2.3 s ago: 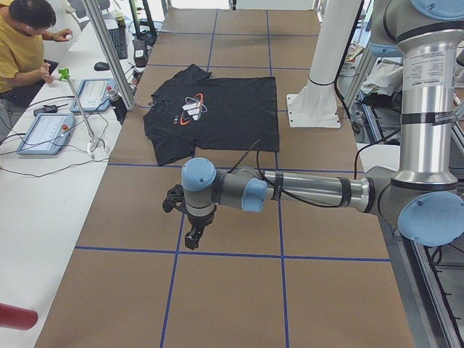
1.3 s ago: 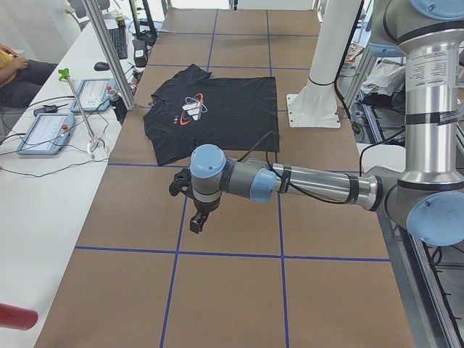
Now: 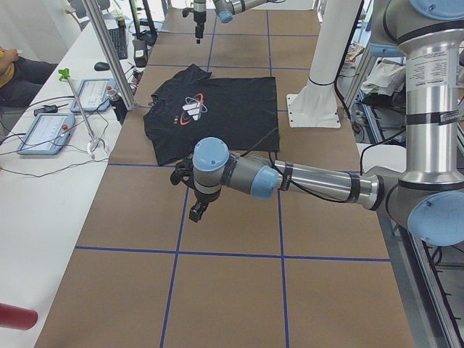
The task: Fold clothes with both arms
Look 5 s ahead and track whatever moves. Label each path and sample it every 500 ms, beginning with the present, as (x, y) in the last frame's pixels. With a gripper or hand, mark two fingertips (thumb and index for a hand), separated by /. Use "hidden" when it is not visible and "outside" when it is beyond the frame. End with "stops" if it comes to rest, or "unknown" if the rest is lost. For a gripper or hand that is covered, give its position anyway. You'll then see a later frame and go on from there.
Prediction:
human hand on the left: (12, 51)/(19, 55) (11, 40)/(13, 41) (10, 29)/(8, 27) (10, 24)/(7, 20) (10, 26)/(11, 22) (10, 29)/(15, 25) (15, 39)/(23, 35) (30, 65)/(37, 64) (40, 82)/(46, 83) (40, 82)/(46, 83) outside
human hand on the right: outside outside outside (27, 49)/(33, 47) (30, 54)/(36, 52) (34, 59)/(39, 57) (36, 62)/(41, 61) stops
robot's left gripper: (198, 217)/(213, 196) (198, 217)/(212, 196) (198, 215)/(211, 194) (198, 213)/(210, 191) (198, 213)/(210, 191) (198, 213)/(210, 191) (197, 212)/(209, 190) (196, 210)/(209, 189) (195, 209)/(208, 188) (190, 201)/(202, 180) (177, 172)/(188, 153)
robot's right gripper: (199, 44)/(202, 39) (183, 60)/(188, 55) (184, 67)/(189, 62) (187, 68)/(191, 63) (188, 67)/(192, 63) (192, 65)/(192, 65) (190, 68)/(190, 68) (185, 79)/(185, 78) (183, 85)/(183, 85) (184, 89)/(185, 88) (186, 89)/(192, 84)

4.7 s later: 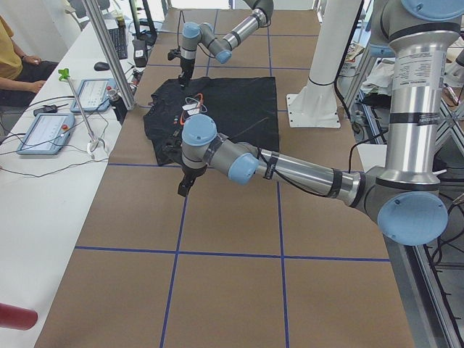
human hand on the left: (40, 82)/(46, 83) outside outside outside outside outside outside outside (25, 55)/(30, 62) (21, 56)/(27, 63) (17, 57)/(23, 63)
human hand on the right: (36, 63)/(42, 61) (36, 63)/(42, 61) (36, 63)/(41, 61) (36, 63)/(41, 61) (36, 63)/(41, 61) (36, 63)/(41, 61) (34, 61)/(40, 59) (31, 56)/(37, 54) (27, 51)/(34, 49) (21, 52)/(27, 51) (15, 52)/(20, 53)
robot's left gripper: (186, 192)/(197, 171) (171, 164)/(181, 145) (155, 160)/(164, 144) (153, 168)/(162, 155) (154, 166)/(159, 160) (155, 166)/(158, 161) (156, 166)/(160, 161) (156, 167)/(160, 162) (157, 165)/(159, 162) (158, 162)/(158, 162) (158, 148)/(158, 148)
robot's right gripper: (183, 90)/(186, 87) (191, 87)/(197, 82) (202, 81)/(207, 77) (204, 80)/(209, 76) (206, 81)/(210, 77) stops

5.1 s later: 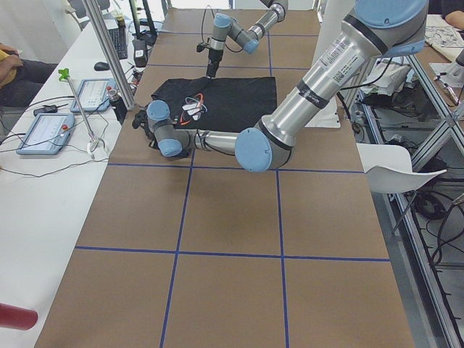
human hand on the left: (16, 57)/(22, 63) (13, 54)/(19, 60) (10, 51)/(16, 57) (19, 53)/(25, 58) (29, 55)/(35, 60) (31, 55)/(36, 60) (30, 55)/(36, 59) (31, 55)/(37, 59) (32, 55)/(38, 59) (33, 54)/(39, 59) (39, 48)/(45, 52)
human hand on the right: (14, 52)/(19, 53) outside outside outside (26, 53)/(31, 54) outside outside outside outside (51, 26)/(56, 25) (57, 23)/(63, 19)
robot's left gripper: (158, 144)/(158, 143) (167, 123)/(167, 123) (166, 116)/(166, 116) (163, 116)/(163, 116) (162, 117)/(163, 112) (163, 117)/(167, 102) (172, 126)/(176, 110) (183, 131)/(186, 115) (192, 134)/(194, 118) (201, 134)/(203, 118) (210, 133)/(212, 116)
robot's right gripper: (209, 83)/(213, 78) (210, 82)/(214, 77) (210, 82)/(214, 77) (210, 82)/(215, 77) (210, 82)/(215, 77) (215, 77)/(219, 72) (217, 74)/(222, 69) (217, 74)/(222, 69) (218, 73)/(222, 69) (222, 69)/(227, 65) (237, 66)/(245, 63)

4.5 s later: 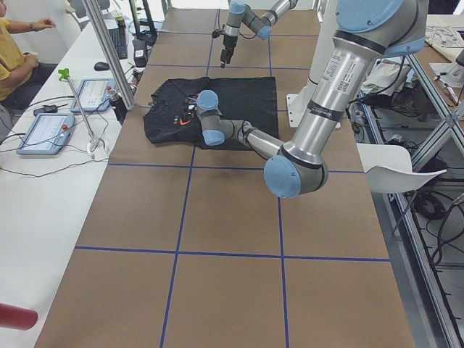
human hand on the left: (33, 54)/(39, 59) (39, 48)/(45, 51) (43, 41)/(49, 43) (40, 34)/(47, 36) (38, 30)/(45, 32) (37, 29)/(45, 30) (33, 28)/(45, 31) (29, 28)/(46, 32) stops
human hand on the right: (51, 26)/(56, 25) (58, 22)/(63, 19) (59, 23)/(64, 18) (46, 33)/(52, 29) (40, 37)/(47, 34) (40, 36)/(47, 35) (29, 26)/(32, 24) (10, 10)/(8, 5) (8, 12)/(4, 5) stops
robot's left gripper: (202, 134)/(204, 117) (210, 133)/(213, 116) (212, 130)/(215, 113) (226, 126)/(229, 109) (233, 126)/(236, 109) (236, 127)/(238, 109) (238, 128)/(239, 111) (255, 131)/(253, 114) (272, 147)/(267, 132) (276, 152)/(271, 140) (278, 152)/(274, 142)
robot's right gripper: (223, 68)/(228, 64) (239, 67)/(246, 63) (255, 70)/(263, 66) (266, 76)/(272, 71) (270, 79)/(276, 74) (273, 80)/(276, 76) (274, 79)/(276, 78) (276, 76)/(276, 76) stops

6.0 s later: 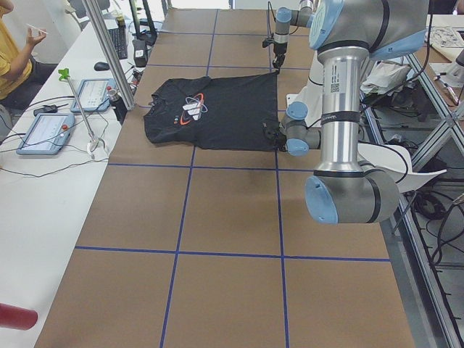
black printed T-shirt: (215, 112) (214, 111) (212, 111) (210, 111) (206, 111) (199, 111) (195, 111) stops
human hand on the left: (30, 28)/(46, 34) (28, 30)/(46, 35) (28, 30)/(46, 36) (28, 30)/(46, 36) (28, 30)/(45, 36) (26, 29)/(43, 35) (25, 26)/(40, 32) (25, 22)/(37, 27) (26, 20)/(36, 25) (27, 23)/(37, 27) (29, 26)/(38, 30)
human hand on the right: (8, 10)/(4, 4) (13, 10)/(16, 4) (11, 11)/(13, 4) (8, 12)/(6, 5) (6, 13)/(2, 6) (5, 12)/(2, 6) (10, 17)/(10, 11) (19, 24)/(23, 20) (25, 29)/(32, 26) stops
robot's left gripper: (277, 149)/(275, 144) (276, 142)/(276, 142) (284, 125)/(284, 124) (277, 106)/(277, 106) (236, 98)/(236, 97) (201, 105)/(201, 105) (185, 116)/(185, 116) (169, 125)/(169, 125) (158, 137)/(157, 135) (158, 142)/(153, 129) (159, 138)/(155, 124)
robot's right gripper: (277, 74)/(277, 74) (277, 74)/(277, 73) (281, 64)/(281, 64) (276, 57)/(276, 57) (243, 56)/(243, 56) (214, 52)/(214, 52) (198, 50)/(198, 50) (186, 58)/(186, 58) (180, 66)/(184, 65) (175, 69)/(186, 65) (201, 66)/(211, 62)

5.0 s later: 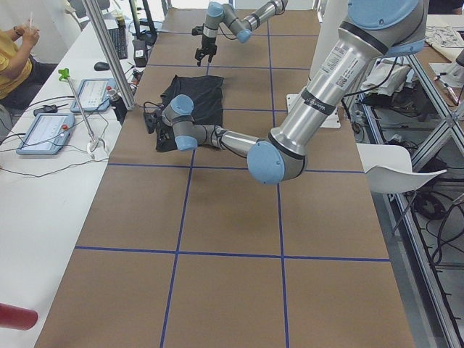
human hand on the left: (28, 26)/(38, 30) (34, 31)/(43, 33) (43, 39)/(51, 41) (51, 46)/(58, 49) (54, 51)/(62, 54) (54, 52)/(62, 55) (52, 58)/(60, 62) (49, 74)/(55, 78) outside outside outside
human hand on the right: (25, 30)/(32, 27) (31, 31)/(37, 27) (51, 24)/(55, 17) (72, 17)/(74, 7) (82, 17)/(84, 8) (84, 15)/(87, 8) (76, 22)/(80, 18) (57, 41)/(62, 41) outside outside outside
robot's right gripper: (199, 66)/(209, 63) (216, 71)/(225, 67) (221, 78)/(229, 74) (221, 81)/(228, 78) (220, 82)/(225, 80) (219, 81)/(224, 79) (221, 81)/(222, 80) (222, 79)/(222, 79) (221, 78)/(222, 78) (216, 79)/(224, 77) (213, 82)/(223, 79)

